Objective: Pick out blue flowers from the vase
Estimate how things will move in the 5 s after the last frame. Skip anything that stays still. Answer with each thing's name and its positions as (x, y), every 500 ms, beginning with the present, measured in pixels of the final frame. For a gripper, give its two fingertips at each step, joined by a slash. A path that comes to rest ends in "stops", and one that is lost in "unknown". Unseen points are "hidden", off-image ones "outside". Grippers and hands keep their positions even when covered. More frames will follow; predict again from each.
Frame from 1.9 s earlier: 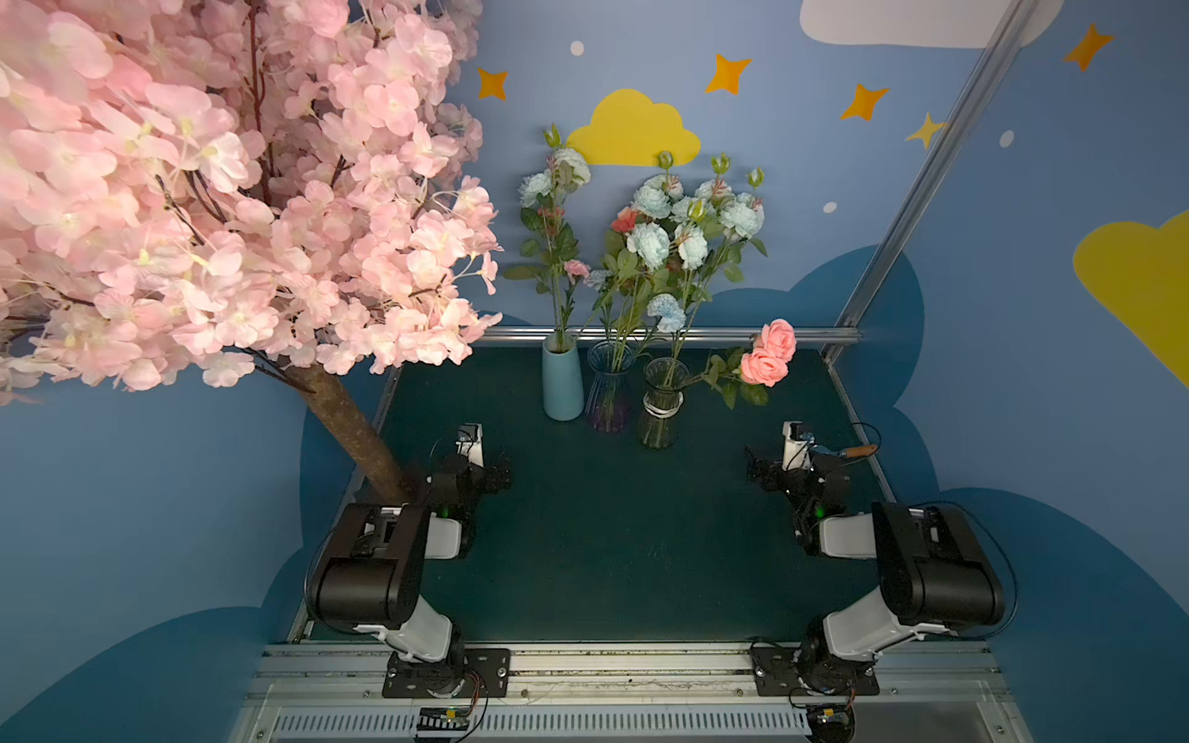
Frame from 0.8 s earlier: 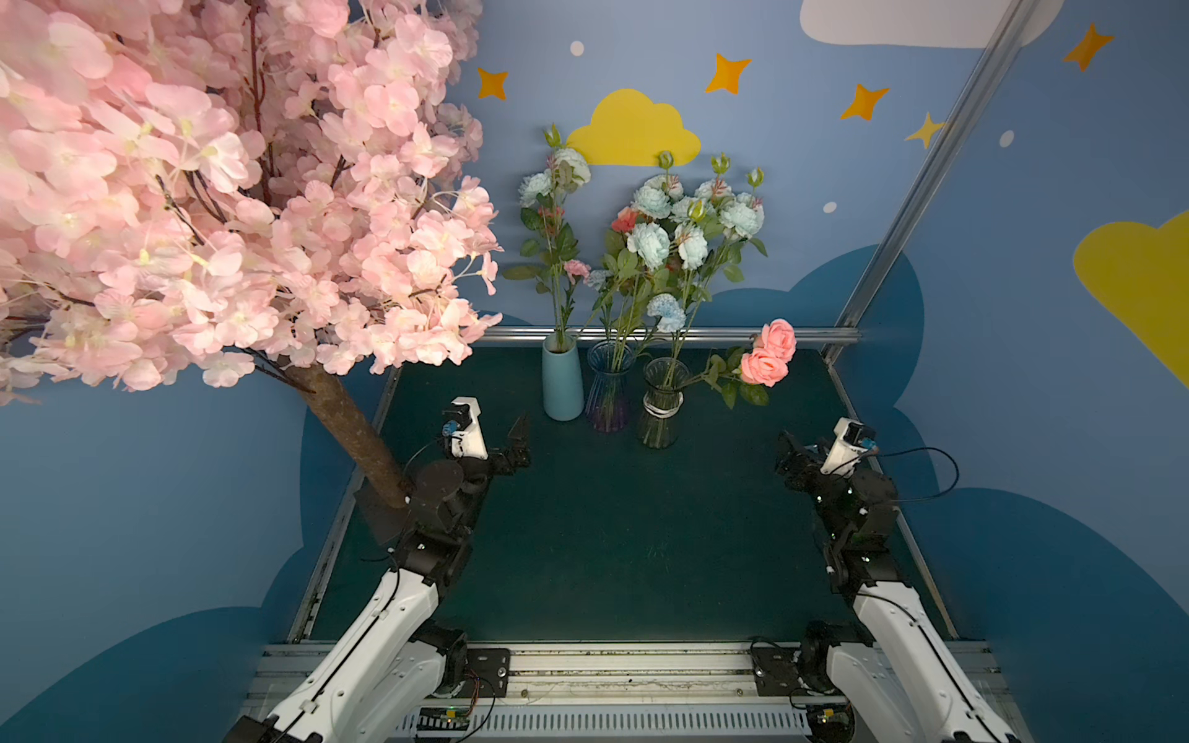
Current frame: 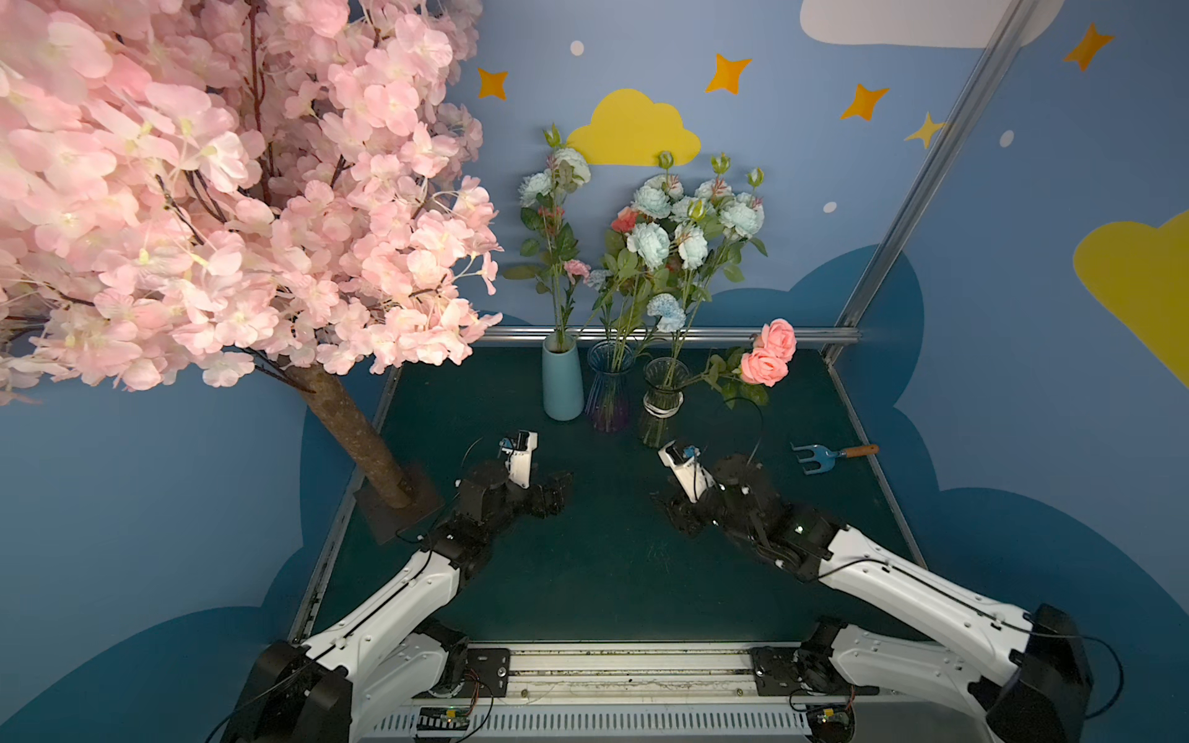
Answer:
clear glass vase: (660, 403) (660, 403) (660, 403) (660, 403) (666, 406) (667, 438) (667, 466) (654, 485) (641, 503) (633, 515) (634, 515)
large light blue peony stem: (702, 253) (702, 253) (702, 253) (702, 253) (754, 277) (762, 294) (749, 303) (726, 319) (703, 334) (690, 344) (691, 344)
blue carnation: hidden hidden hidden hidden hidden hidden (696, 370) (677, 388) (658, 407) (647, 418) (648, 418)
pale blue peony stem: (721, 258) (721, 258) (721, 258) (722, 258) (792, 296) (798, 309) (777, 311) (754, 325) (731, 340) (720, 350) (724, 351)
pink rose: (743, 375) (747, 373) (752, 368) (752, 369) (767, 389) (778, 405) (792, 428) (779, 457) (766, 486) (758, 505) (756, 507)
pink rose: (752, 355) (752, 355) (758, 347) (759, 349) (775, 367) (783, 380) (792, 400) (776, 428) (760, 457) (751, 475) (752, 477)
right gripper: (661, 489)/(669, 516) (648, 394)/(656, 420) (648, 390)/(658, 409) (650, 390)/(658, 404) (654, 391)/(662, 403) (652, 419)/(659, 429) (650, 446)/(657, 457) (634, 469)/(641, 480) (619, 491)/(625, 503) (608, 504)/(614, 519) (610, 514)/(617, 537)

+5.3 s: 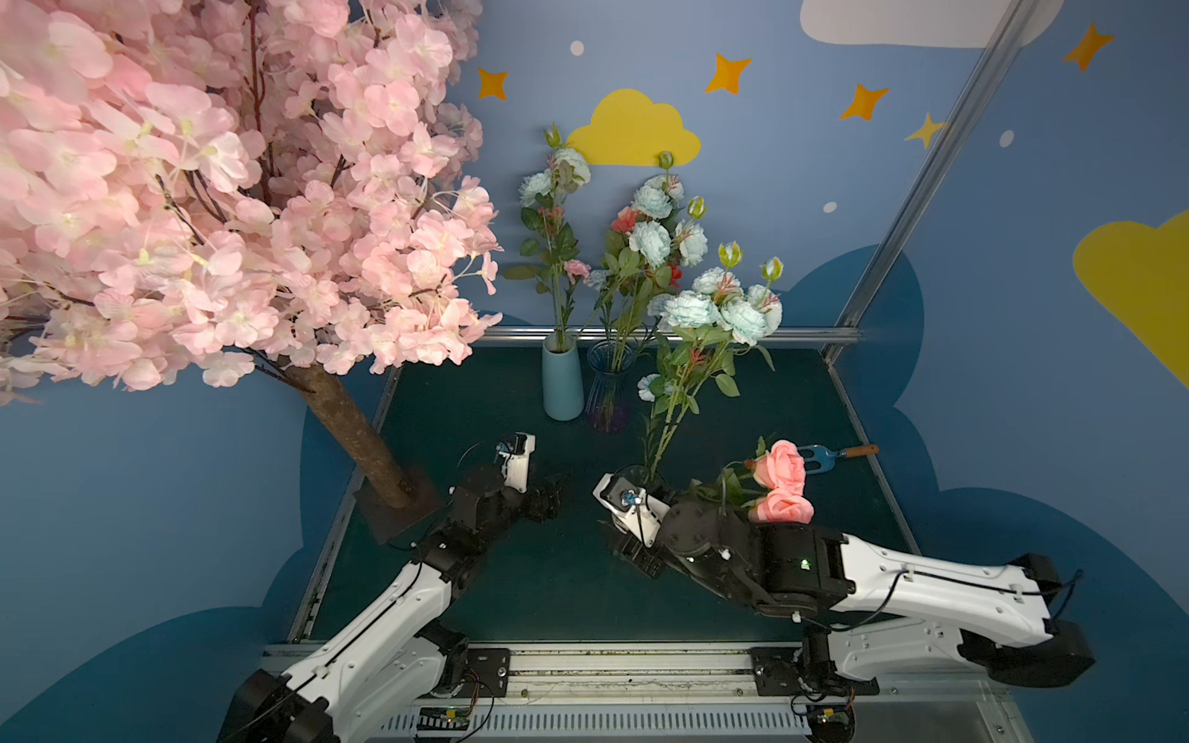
large light blue peony stem: (691, 344) (691, 344) (691, 344) (691, 344) (691, 344) (681, 339) (643, 329) (599, 338) (579, 344) stops
pink rose: (754, 507) (764, 481) (764, 479) (764, 477) (764, 476) (761, 473) (708, 461) (655, 449) (647, 444) (658, 444) (647, 442)
pink rose: (752, 477) (750, 451) (754, 450) (754, 448) (754, 446) (746, 444) (725, 452) (706, 446) (710, 425) (728, 405) (730, 405)
left gripper: (563, 477)/(561, 507) (554, 444)/(580, 463) (635, 437)/(646, 463) (658, 433)/(661, 457) (665, 425)/(671, 442) (663, 427)/(667, 432) (643, 429)/(645, 435) (615, 444)/(617, 450) (602, 448)/(604, 453) stops
right gripper: (615, 529)/(622, 555) (660, 520)/(671, 548) (697, 507)/(682, 531) (706, 513)/(693, 533) (706, 515)/(695, 533) (699, 517)/(688, 535) (671, 517)/(663, 536) (647, 492)/(639, 514) (646, 470)/(640, 491) (658, 457)/(654, 476) (652, 477)/(645, 499)

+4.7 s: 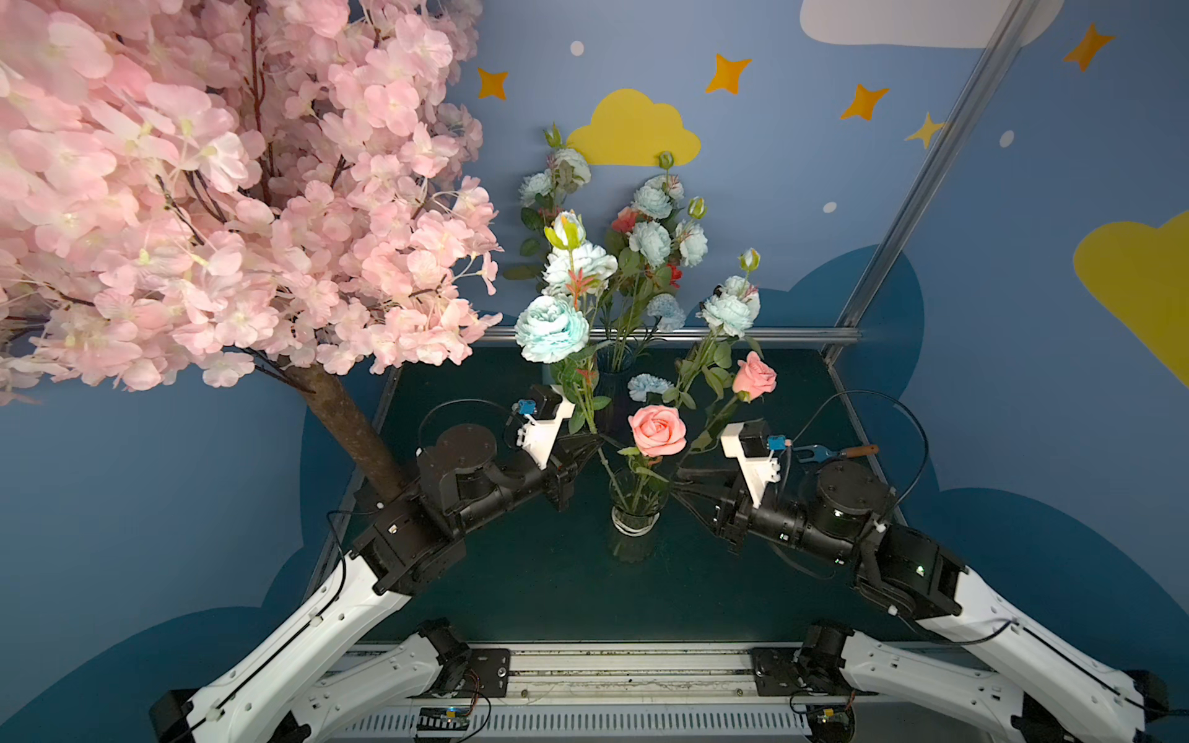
large light blue peony stem: (570, 334) (575, 339) (578, 343) (579, 344) (592, 326) (619, 292) (684, 228) (866, 218) (905, 241) (881, 309) (816, 344)
blue carnation: (646, 414) (646, 414) (646, 414) (645, 415) (624, 420) (611, 424) stops
pale blue peony stem: (711, 345) (711, 345) (710, 345) (706, 343) (684, 338) (671, 334) stops
pink rose: (652, 448) (644, 438) (634, 426) (622, 408) (637, 402) (655, 393) (667, 386) stops
pink rose: (730, 405) (730, 405) (729, 404) (725, 403) (707, 397) (698, 392) stops
left gripper: (600, 438)/(602, 444) (600, 444)/(602, 450) (601, 449)/(602, 455) (601, 453)/(604, 459) (588, 451)/(606, 468) (573, 464)/(599, 480) (558, 500)/(579, 503) stops
right gripper: (678, 470)/(671, 492) (635, 482)/(628, 504) (607, 481)/(601, 502) (602, 462)/(598, 482) (605, 455)/(603, 466) (611, 437)/(609, 442) (634, 402)/(632, 407) (730, 408)/(729, 415) (800, 405)/(798, 412) (821, 411)/(818, 417) (793, 416)/(790, 422)

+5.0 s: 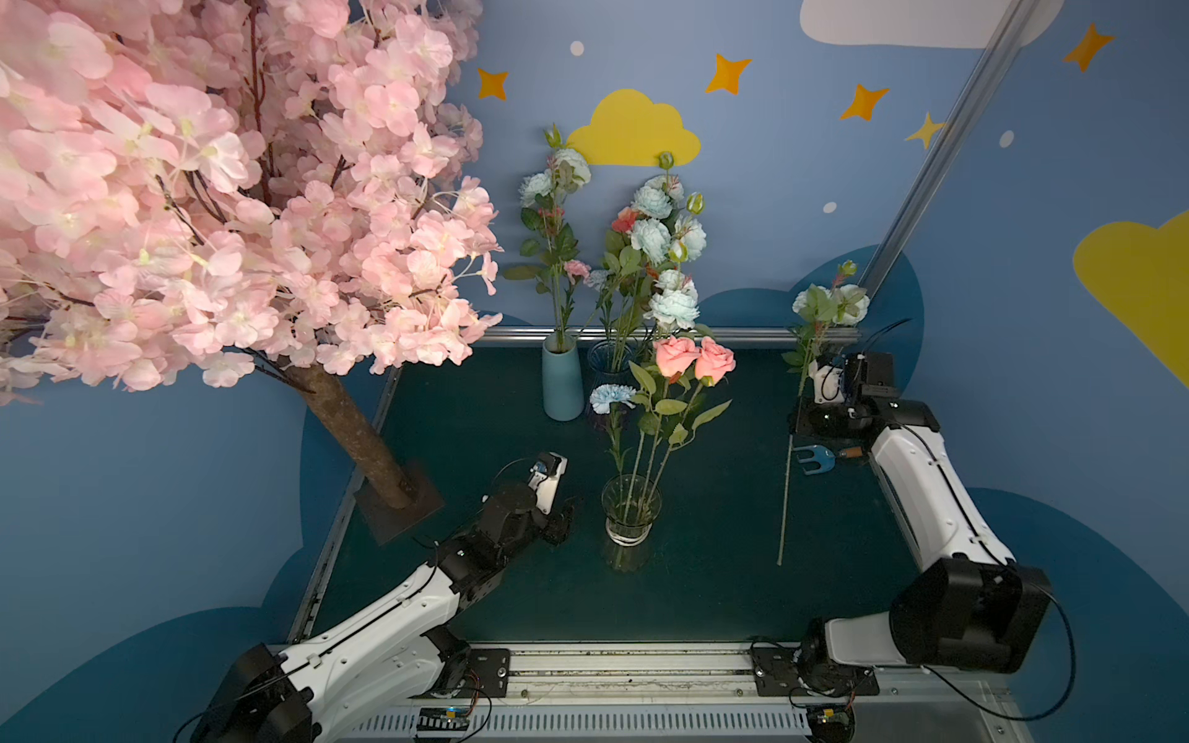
large light blue peony stem: (816, 344) (778, 371) (774, 391) (772, 403) stops
left gripper: (557, 500)/(576, 509) (557, 500)/(576, 509) (557, 500)/(576, 509) (557, 500)/(576, 509) (557, 500)/(576, 509) (557, 493)/(576, 504) (563, 463)/(582, 483) (600, 459)/(611, 481) (607, 466)/(619, 487) stops
right gripper: (793, 416)/(790, 422) (773, 416)/(769, 422) (771, 431)/(768, 436) (771, 439)/(764, 445) (773, 442)/(760, 450) (725, 439)/(723, 461) (705, 448)/(716, 474) (702, 440)/(711, 468) stops

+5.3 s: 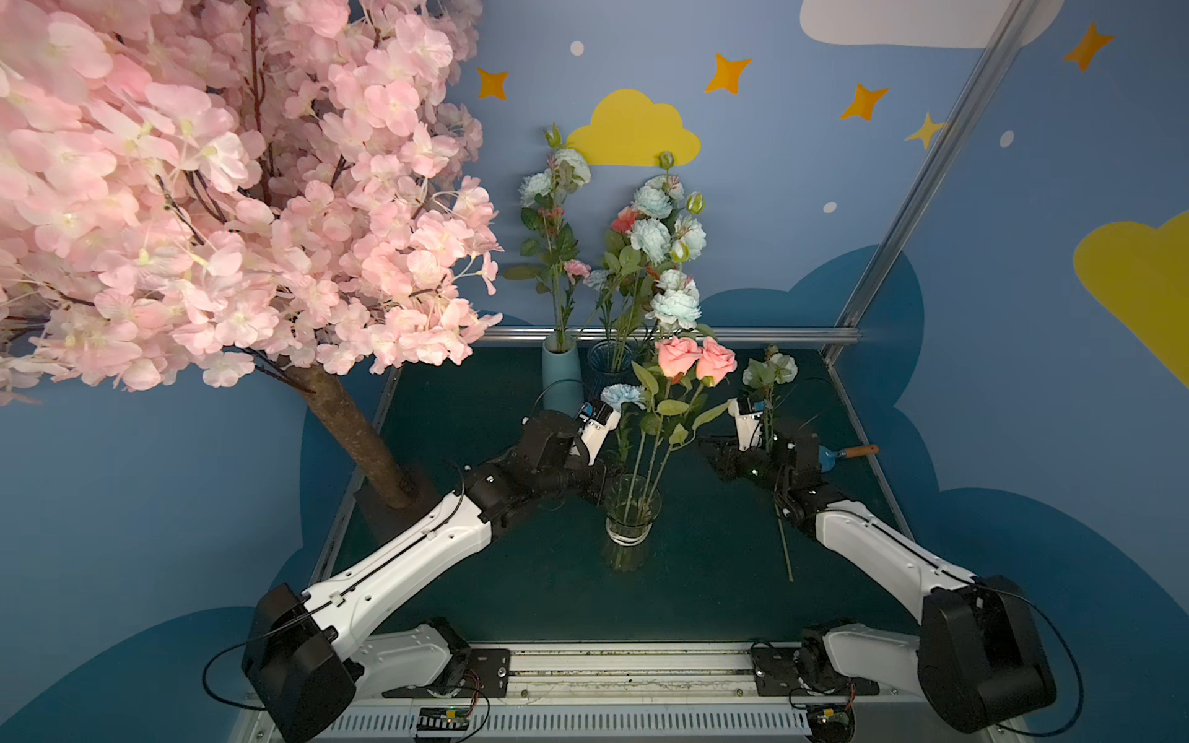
blue carnation: (622, 422) (620, 408) (604, 397) (595, 393) (602, 392) (602, 393) (602, 394) (604, 389) (608, 379) (649, 370) (713, 364)
left gripper: (617, 474)/(621, 479) (614, 458)/(617, 463) (610, 443)/(612, 449) (608, 442)/(609, 447) (613, 442)/(615, 448) (613, 443)/(615, 449) (613, 444)/(615, 449) (580, 448)/(600, 466) (557, 489)/(577, 502) (551, 510)/(565, 522) (549, 509)/(559, 525)
right gripper: (702, 438)/(711, 466) (733, 429)/(733, 454) (747, 439)/(739, 459) (690, 461)/(687, 483) (624, 470)/(624, 492) (617, 468)/(617, 483) (609, 467)/(609, 474) (607, 464)/(607, 470) (609, 456)/(609, 461) (639, 448)/(638, 454) (688, 442)/(686, 448)

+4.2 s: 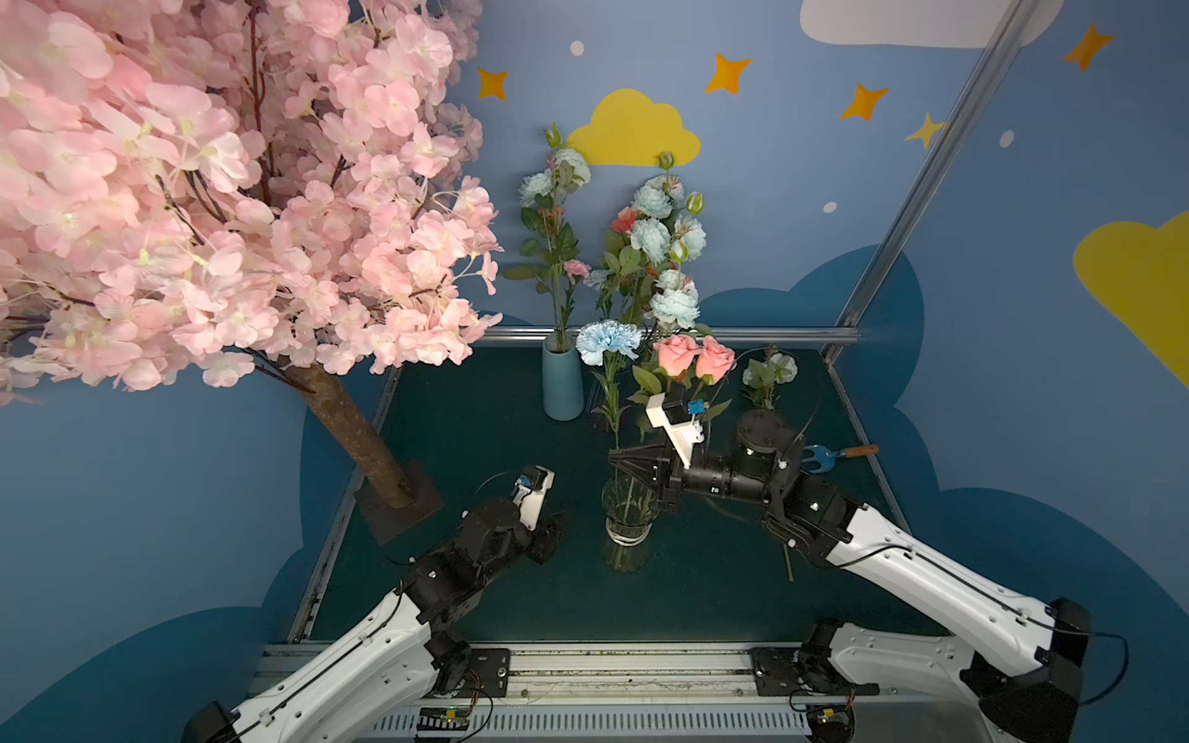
blue carnation: (611, 373) (675, 368) (738, 362) (777, 364) (778, 377) (765, 396) (744, 409) (736, 421) (746, 425) stops
right gripper: (609, 451)/(609, 457) (659, 446)/(657, 451) (708, 440)/(705, 446) (743, 441)/(740, 447) (758, 452)/(755, 458) (762, 459)/(758, 464) (745, 455)/(741, 461) (740, 457)/(735, 463) (750, 457)/(742, 464) (746, 448)/(743, 465) (720, 449)/(726, 474)

